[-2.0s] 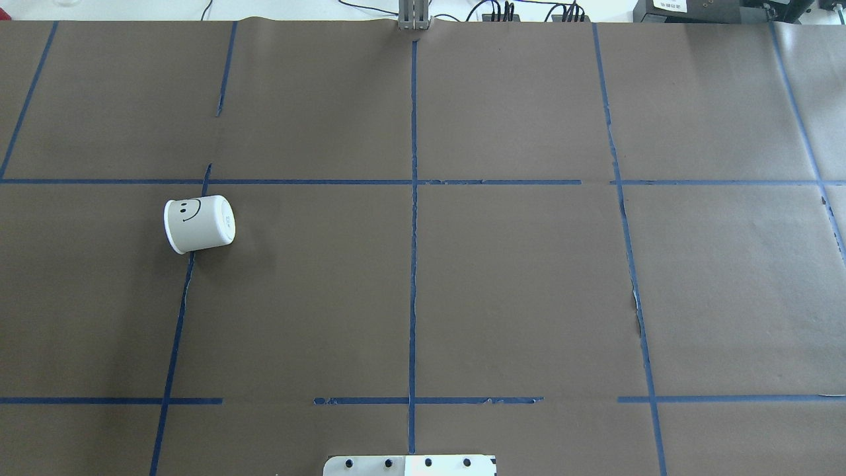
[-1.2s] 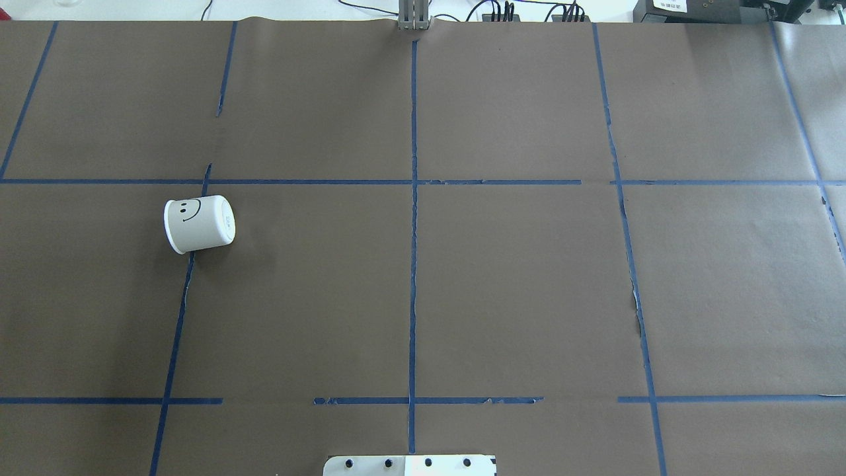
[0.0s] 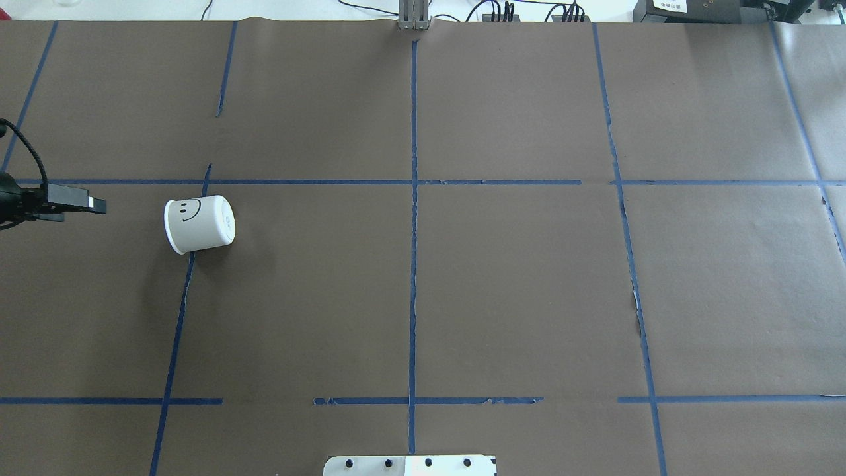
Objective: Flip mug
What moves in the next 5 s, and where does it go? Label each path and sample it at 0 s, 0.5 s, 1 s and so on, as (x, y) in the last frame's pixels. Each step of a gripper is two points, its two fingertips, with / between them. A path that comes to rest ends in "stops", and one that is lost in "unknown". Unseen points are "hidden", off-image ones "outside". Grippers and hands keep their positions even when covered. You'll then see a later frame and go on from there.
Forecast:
white smiley mug: (200, 223) (200, 223) (200, 223) (200, 223) (203, 222) (211, 218) (229, 203) (271, 188) (322, 192) (364, 217) (387, 233)
robot's left gripper: (56, 215)/(97, 208) (113, 227)/(136, 210) (145, 222)/(157, 202) (168, 234)/(175, 215) (186, 220)/(189, 202) (200, 204)/(201, 200) (221, 181)/(221, 179) (262, 166)/(263, 164) (340, 165)/(342, 163) (389, 206)/(392, 205) (414, 226)/(417, 225)

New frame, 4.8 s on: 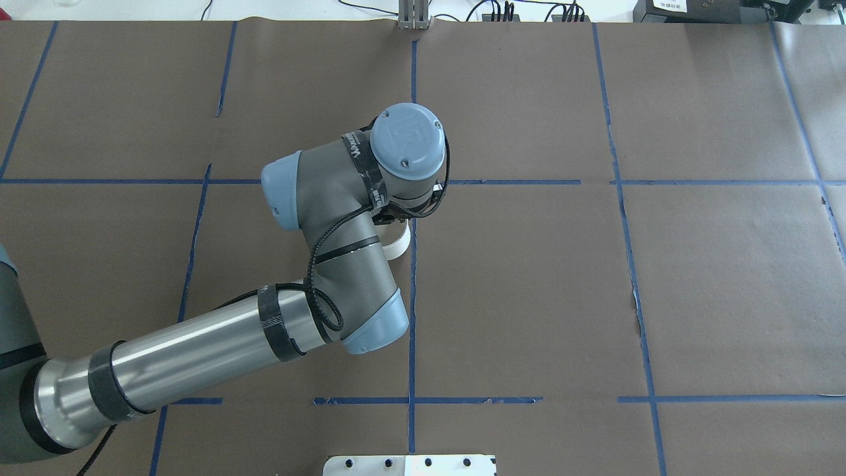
white smiley mug: (385, 230) (390, 237) (395, 243) stops
robot's left gripper: (403, 222)/(406, 221) (416, 232)/(419, 231) (399, 232)/(433, 220) (295, 196)/(352, 188) (98, 141)/(158, 152) outside outside outside outside stops

